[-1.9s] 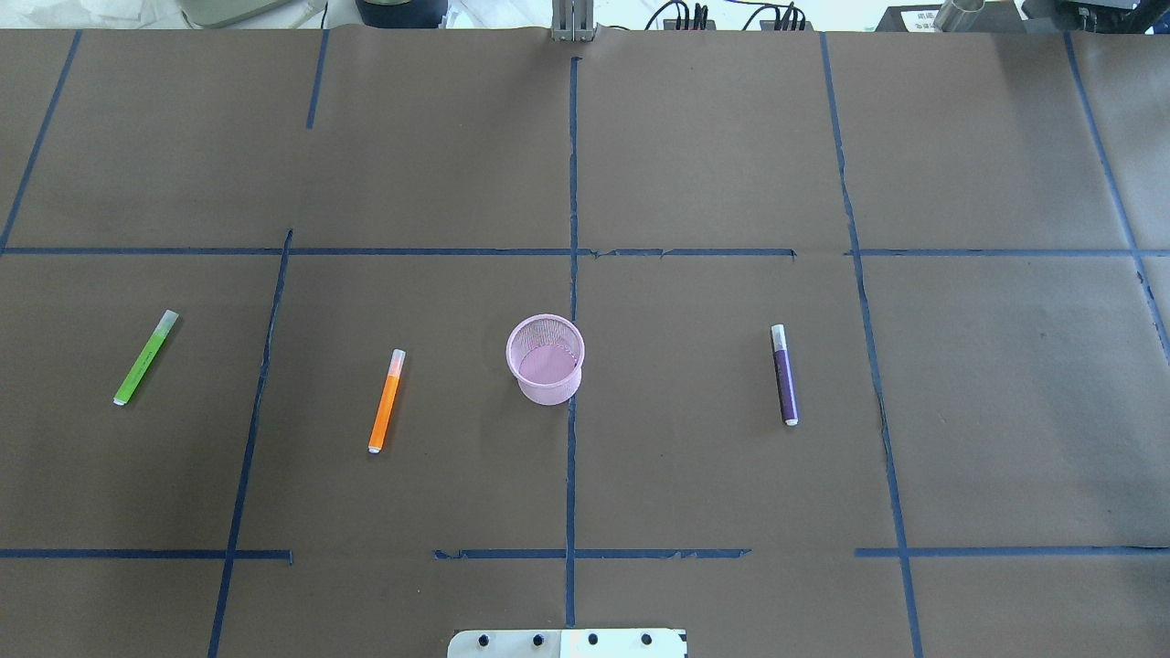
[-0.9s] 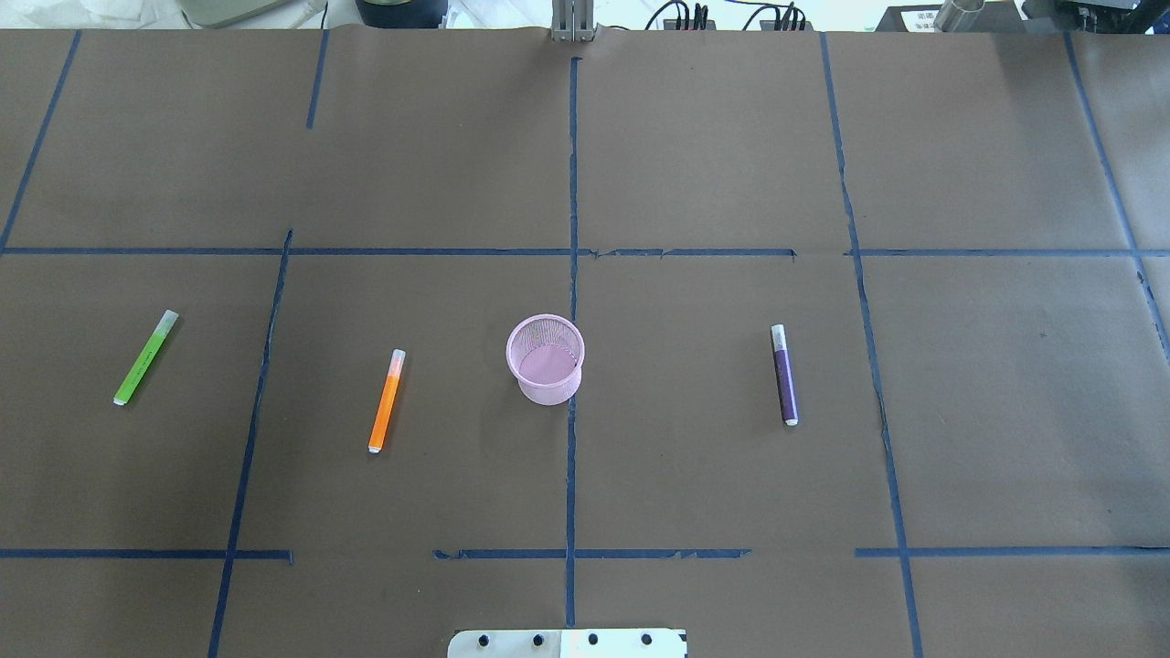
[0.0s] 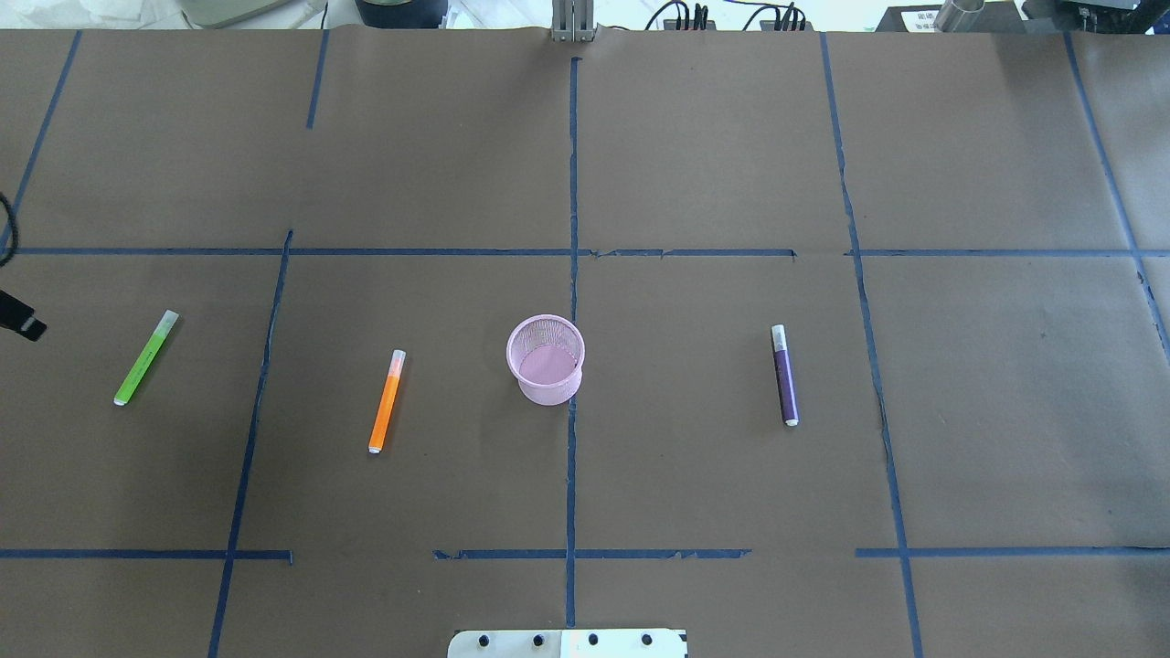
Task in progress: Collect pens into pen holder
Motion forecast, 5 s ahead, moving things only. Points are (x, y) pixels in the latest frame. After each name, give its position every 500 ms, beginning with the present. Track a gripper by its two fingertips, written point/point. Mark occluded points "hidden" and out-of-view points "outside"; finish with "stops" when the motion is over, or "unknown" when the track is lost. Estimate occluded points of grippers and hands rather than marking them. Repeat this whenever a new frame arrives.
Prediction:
green pen: (146, 356) (146, 356) (146, 356) (146, 356) (162, 344) (178, 331) (198, 315) (301, 287) (449, 277) (507, 287) (536, 298)
robot's left gripper: outside/(33, 332) (88, 328)/(142, 353) (116, 333)/(166, 357) (125, 340)/(165, 359) (132, 347)/(161, 360) (153, 345)/(163, 350) (217, 299)/(227, 305) (326, 260)/(335, 268) (446, 271)/(457, 280) (521, 276)/(535, 285) (535, 284)/(548, 292)

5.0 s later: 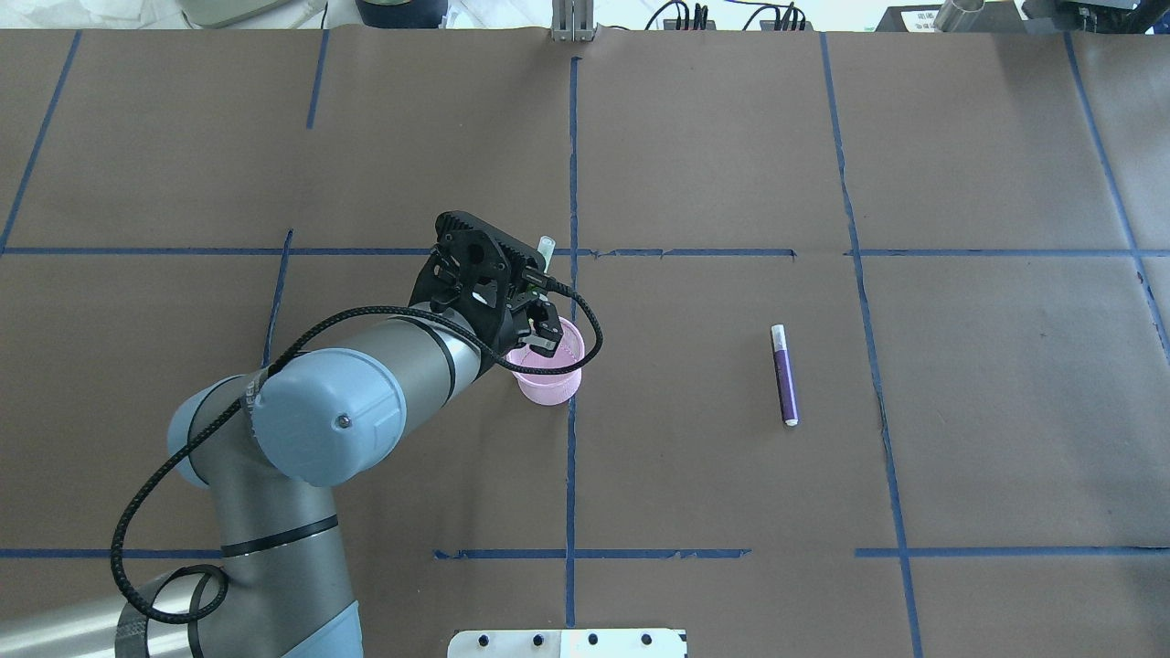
green pen: (536, 298) hidden (547, 349) stops
robot's left gripper: (534, 283)/(547, 290) (544, 304)/(582, 325) (522, 300)/(590, 335) (461, 283)/(528, 316) (414, 289)/(482, 317) (405, 292)/(474, 317) (407, 294)/(476, 318) (407, 292)/(477, 316) (403, 293)/(472, 317) (392, 297)/(462, 321) (392, 298)/(462, 322)

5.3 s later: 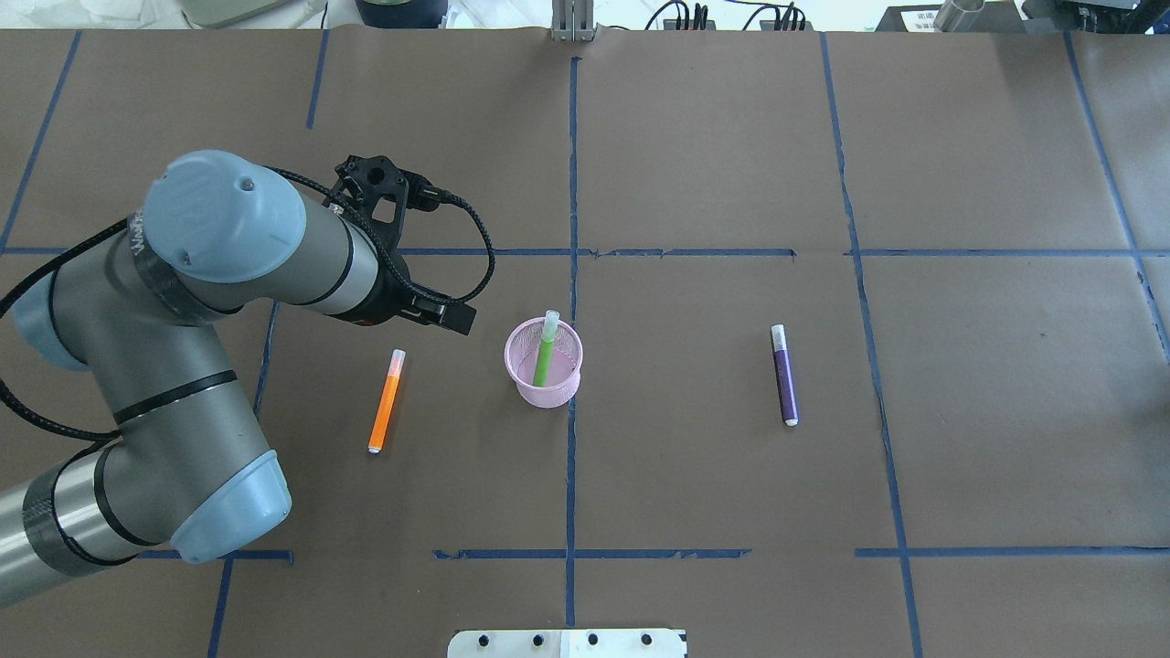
yellow pen: hidden hidden (1113, 289) (961, 248) (699, 293) (617, 313) (566, 331) (553, 349) stops
robot's left gripper: (393, 297)/(463, 322) (397, 294)/(467, 319) (398, 293)/(468, 317) (397, 291)/(467, 316) (379, 284)/(449, 309) (368, 272)/(438, 295) (368, 271)/(438, 294) (364, 276)/(434, 298) (349, 311)/(417, 332) (360, 361)/(424, 382) (360, 385)/(422, 405)
robot's right gripper: outside outside (1111, 293)/(1122, 289) (947, 245)/(959, 243) (697, 282)/(710, 280) (576, 328)/(590, 326) (557, 319)/(572, 318) (537, 318)/(584, 316) (531, 315)/(605, 312) (629, 308)/(695, 306) (737, 284)/(799, 290)

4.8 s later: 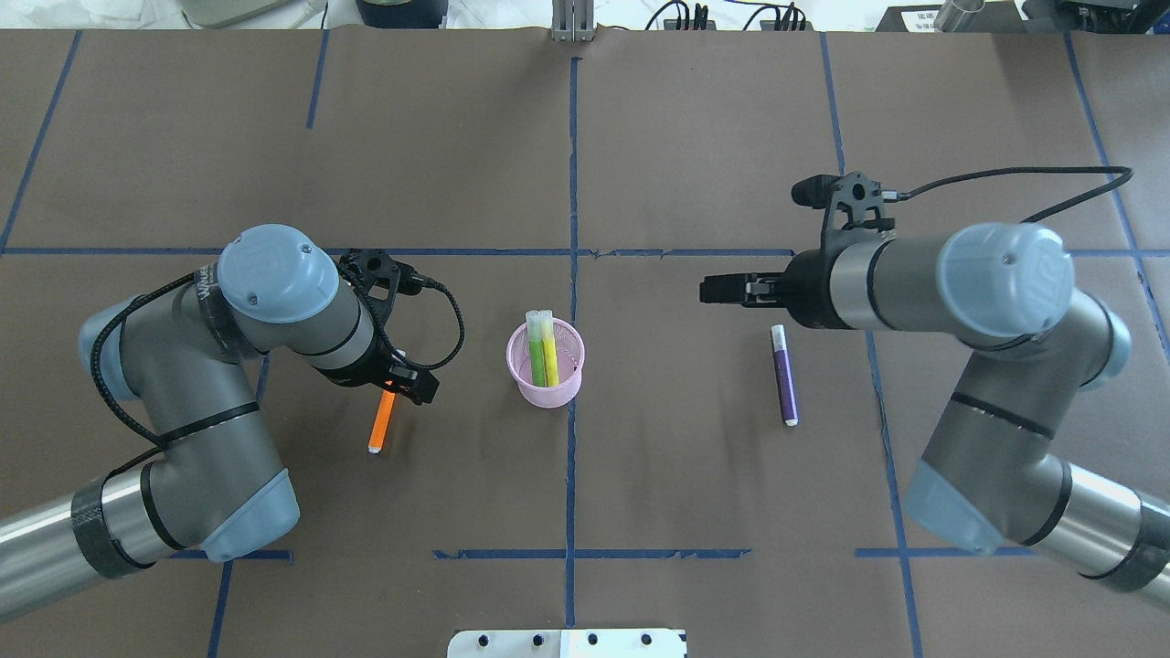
orange pen: (386, 400) (386, 400) (386, 400) (389, 399) (450, 331) (502, 285) (522, 298) (538, 320) (545, 322) (569, 350) (556, 345)
robot's left gripper: (359, 376)/(422, 397) (361, 390)/(419, 408) (371, 396)/(406, 407) (390, 397)/(401, 401) (448, 336)/(459, 340) (520, 281)/(533, 284) (539, 316)/(551, 319) (541, 320)/(553, 324) (541, 313)/(554, 318) (538, 309)/(559, 317) (524, 279)/(550, 290)
robot's right gripper: (700, 293)/(763, 296) (756, 280)/(816, 288) (758, 280)/(818, 288) (760, 280)/(821, 288) (765, 277)/(826, 285) (768, 275)/(828, 283) (771, 273)/(832, 281) (777, 273)/(838, 282) (776, 273)/(837, 281) (775, 275)/(835, 283) (768, 306)/(827, 314)

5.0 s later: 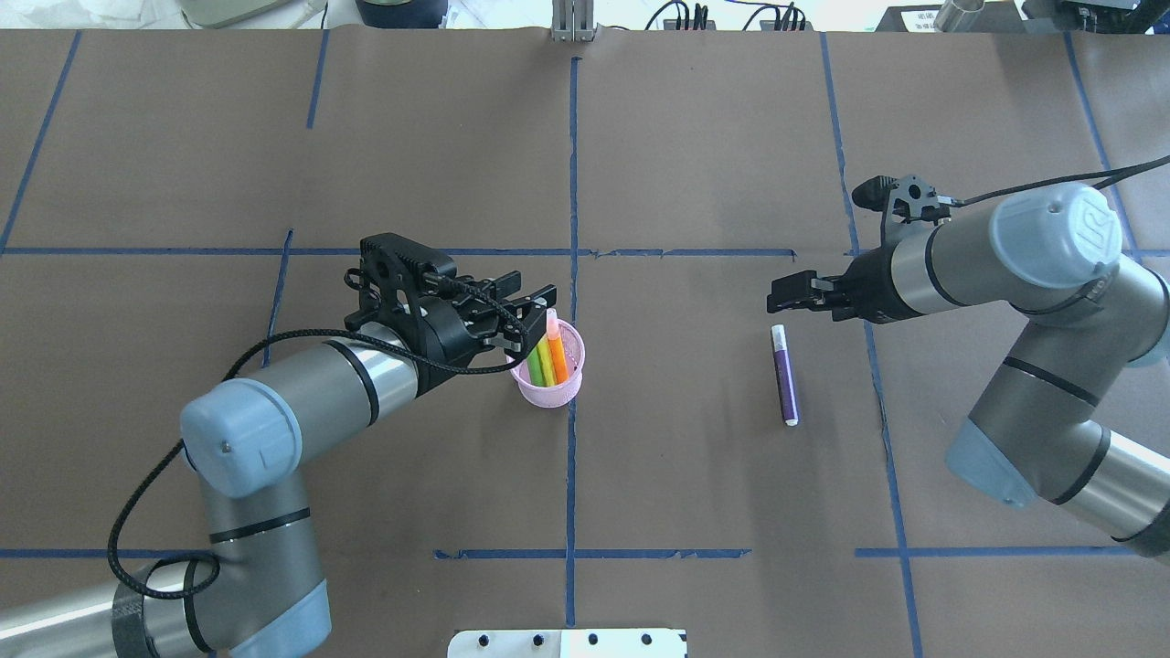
purple pen: (784, 375) (784, 375) (784, 375) (784, 375) (785, 374) (788, 372) (780, 366) (725, 336) (633, 321) (594, 317) (581, 315)
robot's left gripper: (528, 282)/(553, 292) (456, 267)/(507, 288) (422, 270)/(482, 291) (420, 271)/(479, 292) (420, 272)/(480, 293) (420, 273)/(479, 294) (420, 274)/(479, 295) (421, 273)/(481, 294) (420, 272)/(480, 293) (409, 275)/(467, 297) (403, 278)/(462, 300)
robot's right gripper: (769, 303)/(828, 311) (746, 331)/(809, 339) (751, 362)/(816, 360) (749, 380)/(810, 371) (760, 380)/(814, 371) (772, 380)/(803, 375) (779, 373)/(790, 372) (729, 341)/(742, 341) (629, 318)/(643, 320) (583, 313)/(597, 315) (576, 305)/(590, 307)

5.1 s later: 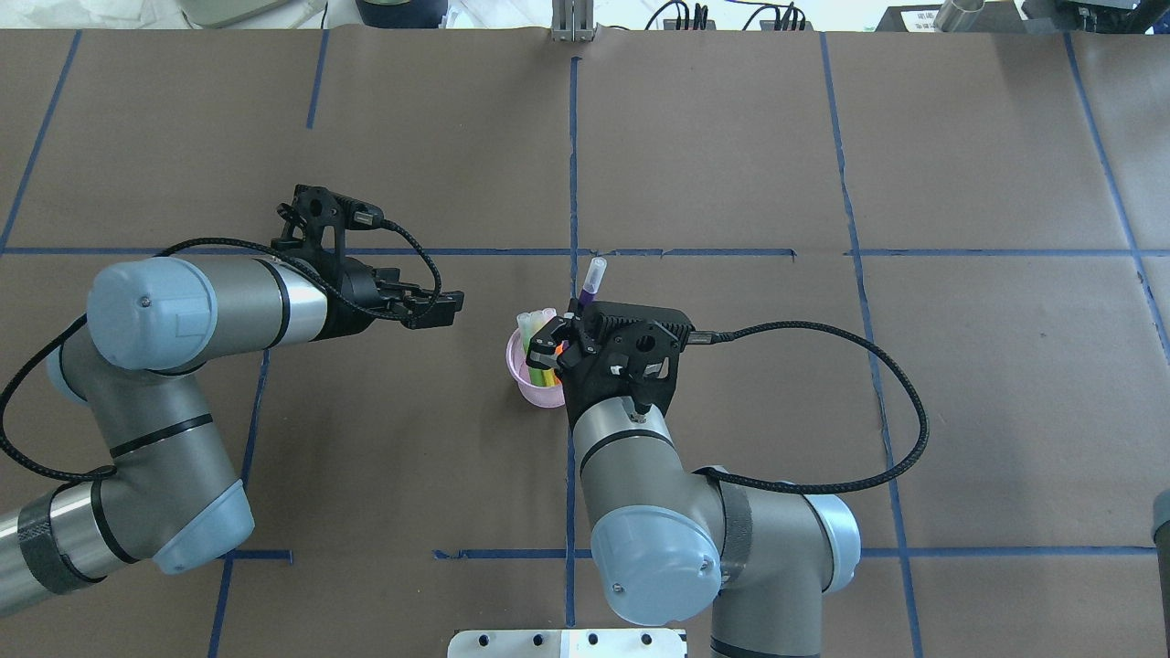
purple pen: (578, 314) (568, 331) (563, 347) stops
robot's left gripper: (403, 278)/(462, 300) (403, 279)/(462, 301) (378, 282)/(435, 308) (249, 271)/(304, 306) (97, 232)/(153, 271) outside outside outside outside outside outside
robot's right gripper: (573, 307)/(587, 308) (557, 312)/(592, 315) (550, 314)/(627, 319) (669, 287)/(740, 288) (856, 263)/(922, 255) (1039, 273)/(1101, 252) outside outside outside outside outside

